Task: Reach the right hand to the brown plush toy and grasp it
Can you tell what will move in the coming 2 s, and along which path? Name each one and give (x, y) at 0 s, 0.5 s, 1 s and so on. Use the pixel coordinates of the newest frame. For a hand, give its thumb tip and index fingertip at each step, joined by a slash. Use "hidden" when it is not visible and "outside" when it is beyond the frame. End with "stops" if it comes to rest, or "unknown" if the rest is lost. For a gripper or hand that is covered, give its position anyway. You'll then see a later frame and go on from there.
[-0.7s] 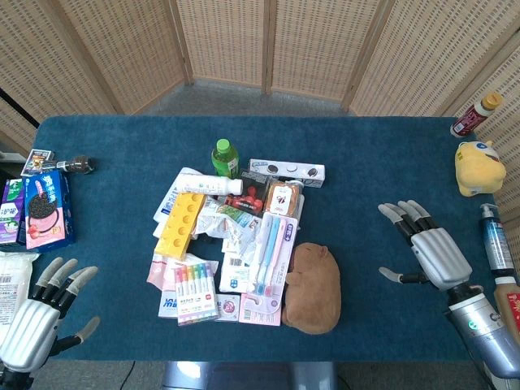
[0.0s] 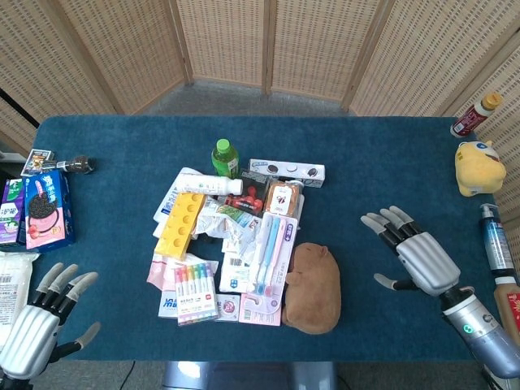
right robot hand: (375, 275)/(362, 218) (353, 294)/(323, 251) (333, 310)/(292, 280) (326, 314)/(284, 293) (324, 314)/(290, 296)

